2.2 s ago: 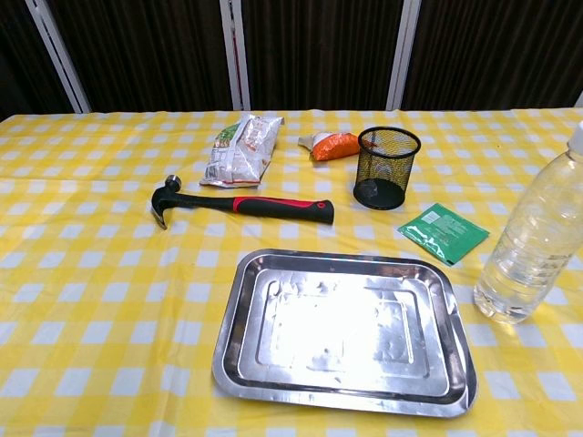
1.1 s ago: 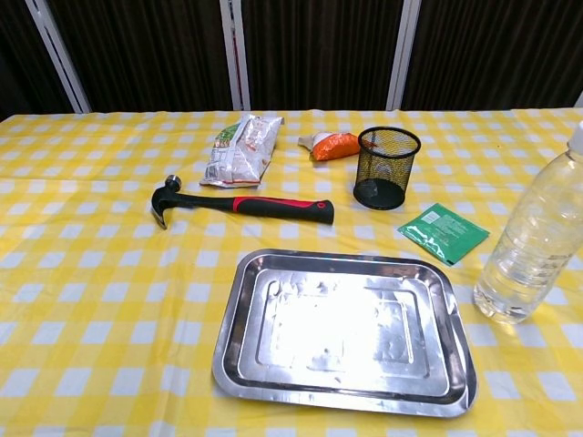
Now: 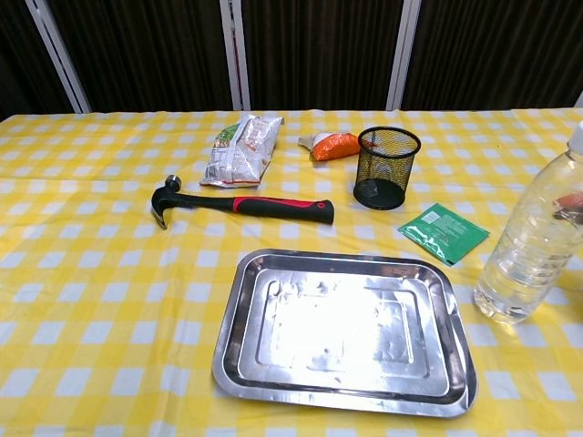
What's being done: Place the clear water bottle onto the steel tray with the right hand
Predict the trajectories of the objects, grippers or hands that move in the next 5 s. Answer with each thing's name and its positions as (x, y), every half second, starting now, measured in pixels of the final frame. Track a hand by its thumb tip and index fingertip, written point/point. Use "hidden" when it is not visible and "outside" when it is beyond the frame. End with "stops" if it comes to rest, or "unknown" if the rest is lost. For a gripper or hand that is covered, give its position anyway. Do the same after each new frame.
clear water bottle with white cap: (537, 232) (537, 232) (546, 240) (552, 219) (549, 188) (507, 188) (533, 126) (567, 40) (580, 121) (573, 200) (581, 159)
right robot hand: (581, 276)/(553, 203) (532, 297)/(503, 220) (507, 266)/(505, 236) (517, 242)/(514, 212) (519, 213)/(512, 179) (455, 237)/(451, 199) (482, 174)/(476, 136) (536, 60)/(523, 30) (558, 141)/(536, 116) (538, 221)/(524, 196) (575, 173)/(557, 147)

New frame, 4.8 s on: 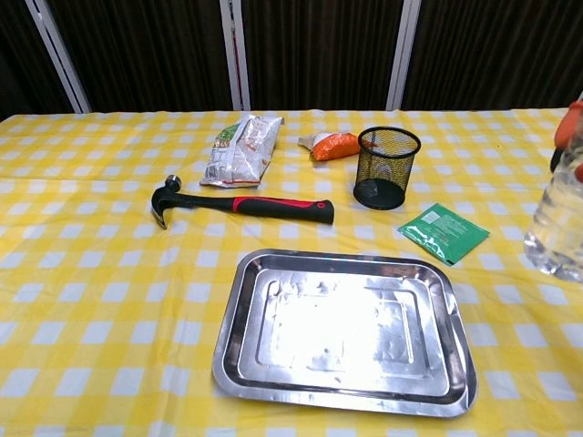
clear water bottle with white cap: (581, 159) hidden (581, 161) (515, 198) (400, 206) (416, 185) (579, 142) (553, 125) (436, 125) (439, 135) (581, 150)
right robot hand: (575, 173)/(557, 147) outside (581, 171)/(564, 144) (473, 244)/(455, 205) (348, 264)/(345, 223) (363, 239)/(363, 201) (542, 176)/(534, 144) outside (382, 166)/(378, 132) (382, 181)/(383, 148) (548, 183)/(533, 149)

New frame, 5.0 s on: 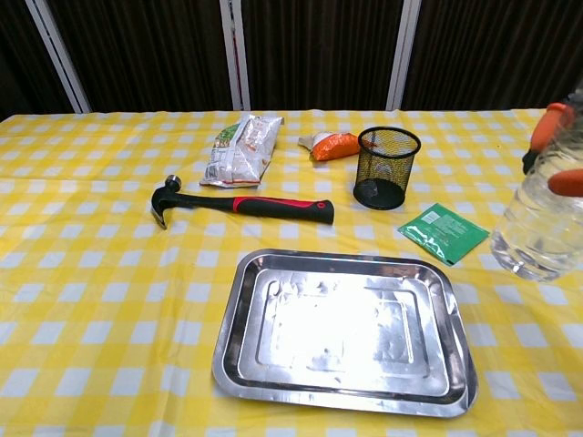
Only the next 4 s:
clear water bottle with white cap: (581, 150) (501, 180) (334, 193) (333, 233) (339, 240) (352, 253) (347, 265) stops
right robot hand: (548, 183)/(533, 149) (448, 228)/(433, 188) (274, 256)/(281, 214) (282, 288)/(289, 244) (291, 293)/(298, 249) (311, 306)/(313, 253) (334, 333)/(316, 238) (411, 319)/(379, 205) outside

